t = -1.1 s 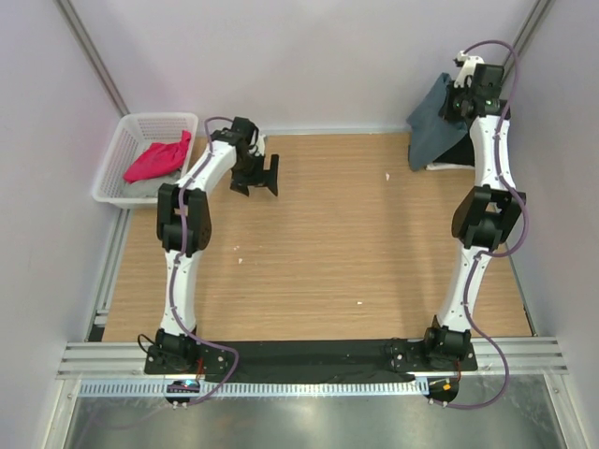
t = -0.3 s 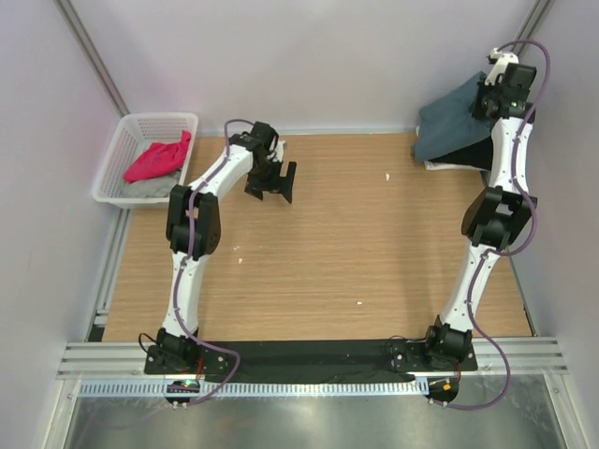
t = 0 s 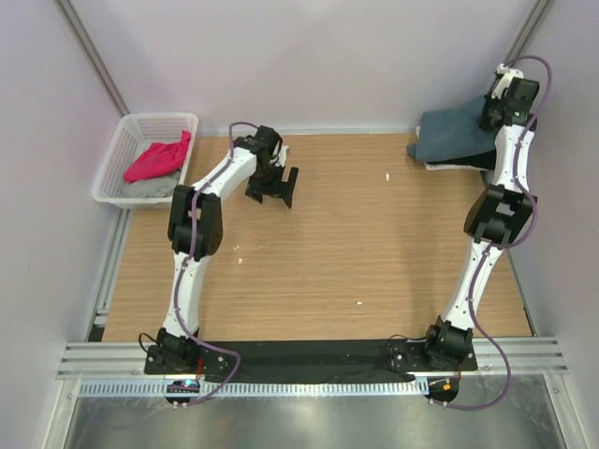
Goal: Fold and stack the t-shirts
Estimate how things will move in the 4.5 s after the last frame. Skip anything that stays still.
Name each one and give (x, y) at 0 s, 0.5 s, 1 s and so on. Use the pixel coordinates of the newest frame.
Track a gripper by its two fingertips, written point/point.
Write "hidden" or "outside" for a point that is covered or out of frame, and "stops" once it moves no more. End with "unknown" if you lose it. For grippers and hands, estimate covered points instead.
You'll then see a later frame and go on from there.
robot's left gripper: (265, 203)/(291, 206) (270, 208)/(296, 215) (269, 208)/(295, 216) (275, 184)/(302, 191) (278, 178)/(306, 185) (279, 186)/(306, 193) (278, 188)/(305, 196) (265, 170)/(294, 182) (226, 157)/(259, 161) (229, 143)/(264, 148)
robot's right gripper: (479, 121)/(481, 121) (484, 119)/(486, 120) (485, 119)/(488, 119) (495, 78)/(530, 79) (446, 118)/(461, 133) (451, 128)/(463, 144) (457, 137)/(472, 152) (462, 124)/(480, 138) (417, 183)/(444, 194) (430, 175)/(464, 183)

